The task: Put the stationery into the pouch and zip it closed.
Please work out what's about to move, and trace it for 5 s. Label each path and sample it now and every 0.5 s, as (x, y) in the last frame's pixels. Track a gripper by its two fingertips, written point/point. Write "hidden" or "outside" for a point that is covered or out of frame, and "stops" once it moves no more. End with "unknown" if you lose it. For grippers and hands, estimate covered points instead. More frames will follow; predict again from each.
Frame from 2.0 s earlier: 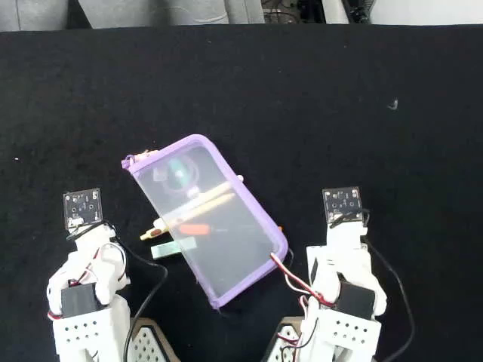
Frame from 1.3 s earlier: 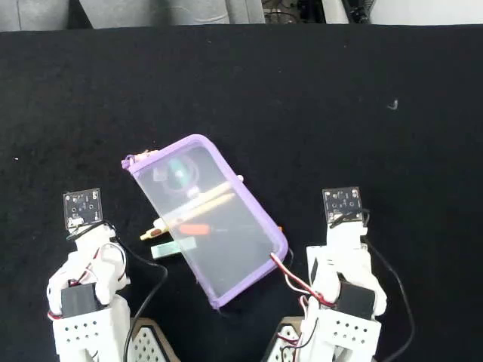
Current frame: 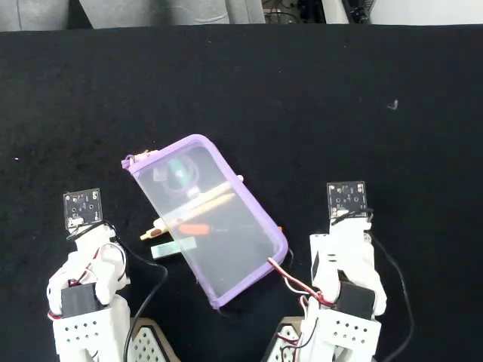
left gripper: (91, 243)/(98, 243) (91, 243)/(98, 243) (91, 243)/(98, 243) (62, 256)/(70, 253) (36, 270)/(43, 266) (28, 276)/(35, 271) stops
right gripper: (340, 229)/(348, 229) (337, 230)/(345, 229) (329, 231)/(336, 229) (311, 219)/(325, 200) (242, 189)/(275, 150) (165, 160)/(198, 127) (138, 154)/(165, 129) (137, 163)/(163, 138) (138, 173)/(161, 147) (146, 168)/(155, 157) (147, 164)/(154, 157)

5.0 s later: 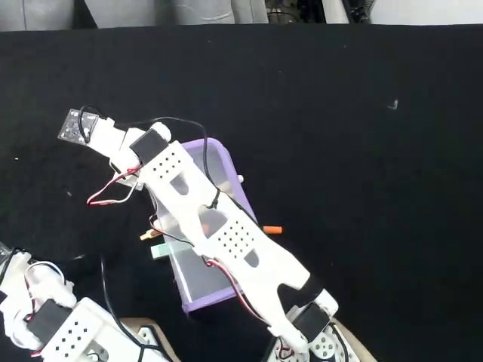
translucent purple zipper pouch: (207, 225) (206, 225) (211, 231) (215, 236) (218, 239) (221, 239) (225, 241) (228, 241) (215, 227) (194, 188) (184, 154)
left gripper: (26, 278)/(33, 272) (26, 278)/(33, 272) (26, 278)/(33, 272) (26, 278)/(33, 272) (26, 278)/(33, 272) (26, 278)/(33, 272) (26, 278)/(33, 272) (26, 278)/(33, 272) (29, 275)/(35, 270) (42, 259)/(51, 255) (48, 246)/(68, 236)
right gripper: (147, 164)/(154, 157) (134, 163)/(156, 142) (141, 165)/(157, 148) (147, 168)/(159, 154) (148, 181)/(164, 155) (153, 186)/(170, 156) (163, 183)/(176, 159) (168, 176)/(178, 161) (155, 158)/(164, 148) (147, 114)/(156, 105) (151, 84)/(160, 77)

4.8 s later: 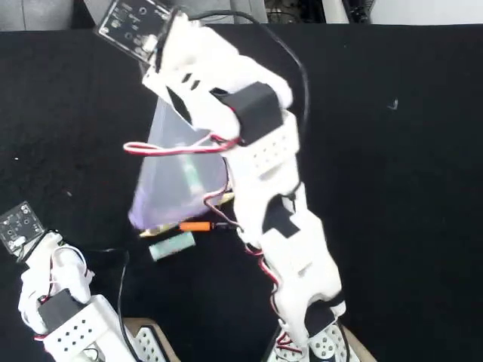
translucent purple zipper pouch: (187, 157) (180, 151) (175, 153) (178, 159) (205, 182) (227, 210) (238, 221) (236, 197) (238, 170) (247, 155) (264, 158)
left gripper: (47, 253)/(57, 247) (49, 235)/(85, 219) (90, 204)/(147, 209) (119, 178)/(194, 198) (109, 176)/(189, 199) (139, 189)/(210, 232) (181, 206)/(240, 264) (172, 208)/(232, 261) (137, 201)/(206, 230) (116, 196)/(190, 212) (116, 195)/(190, 215)
right gripper: (158, 79)/(168, 72) (139, 92)/(148, 83) (139, 102)/(148, 91) (143, 111)/(152, 99) (161, 130)/(166, 114) (163, 162)/(165, 142) (165, 166)/(167, 146) (178, 134)/(182, 117) (182, 109)/(188, 94) (194, 95)/(201, 79) (218, 96)/(225, 79)

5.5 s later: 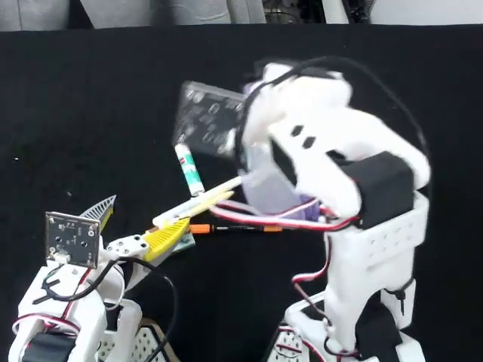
translucent purple zipper pouch: (281, 160) (282, 187) (283, 214) (280, 237) (270, 254) (267, 263) (269, 262) (268, 271) (271, 270) (273, 266) (273, 265)
orange and black marker: (231, 228) (231, 235) (230, 242) (230, 246) (230, 243) (230, 242) (230, 242) (232, 238) (237, 225) (239, 219) (239, 219)
left gripper: (116, 195)/(190, 218) (120, 191)/(192, 213) (123, 187)/(193, 208) (122, 189)/(193, 210) (115, 198)/(189, 222) (117, 213)/(192, 245) (141, 232)/(205, 287) (164, 244)/(216, 316) (177, 255)/(216, 335) (200, 249)/(225, 329) (227, 231)/(241, 302)
right gripper: (241, 97)/(248, 78) (241, 117)/(249, 101) (240, 138)/(249, 123) (235, 173)/(244, 158) (222, 228)/(229, 212) (222, 256)/(229, 240) (231, 252)/(238, 237) (213, 283)/(219, 267) (207, 300)/(210, 284) (209, 298)/(212, 281) (209, 296)/(212, 279)

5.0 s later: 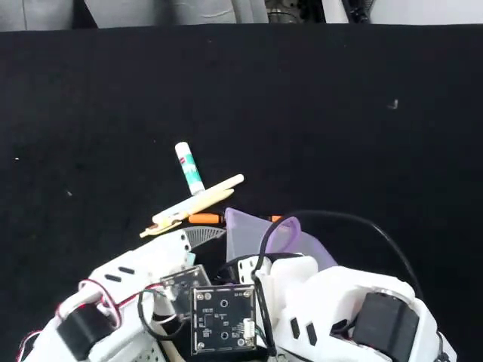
translucent purple zipper pouch: (273, 265) (282, 268) (278, 245) (255, 219) (214, 205) (220, 202) (229, 206) (248, 239) (252, 246) (250, 243) (245, 234)
orange and black marker: (239, 219) (239, 220) (234, 214) (230, 209) hidden hidden hidden (224, 202) stops
left gripper: (227, 231)/(241, 302) (249, 253)/(255, 308) (248, 237)/(252, 270) (229, 219)/(233, 234) (189, 209)/(196, 220) (192, 208)/(201, 223) (202, 214)/(210, 231) (228, 242)/(232, 260) (235, 247)/(237, 265) (232, 244)/(235, 261) (229, 237)/(232, 253)
right gripper: (209, 296)/(212, 279) (214, 296)/(217, 279) (237, 259)/(241, 245) (264, 215)/(278, 199) (291, 181)/(325, 156) (310, 176)/(342, 153) (322, 189)/(349, 160) (311, 249)/(330, 196) (323, 211)/(354, 175) (303, 196)/(330, 154) (307, 213)/(331, 175)

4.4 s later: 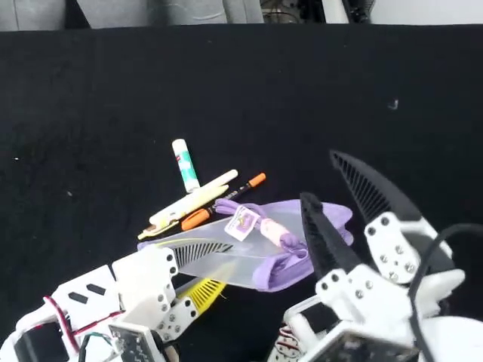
translucent purple zipper pouch: (251, 244) (246, 236) (241, 228) (239, 224) (241, 227) (240, 227) (239, 226) (239, 227) (238, 229) (233, 232) (226, 236)
left gripper: (233, 246)/(235, 263) (229, 238)/(233, 255) (226, 231)/(230, 246) (224, 227)/(229, 244) (227, 229)/(232, 246) (227, 229)/(231, 245) (227, 229)/(231, 245) (227, 229)/(231, 246) (229, 231)/(232, 247) (228, 233)/(232, 248) (224, 234)/(229, 249)
right gripper: (302, 192)/(330, 150) (306, 210)/(331, 170) (310, 227)/(331, 191) (308, 232)/(327, 195) (313, 229)/(333, 194) (300, 222)/(317, 186) (293, 219)/(310, 183) (300, 222)/(316, 186) (315, 219)/(331, 183) (313, 220)/(321, 185) (298, 227)/(297, 194)

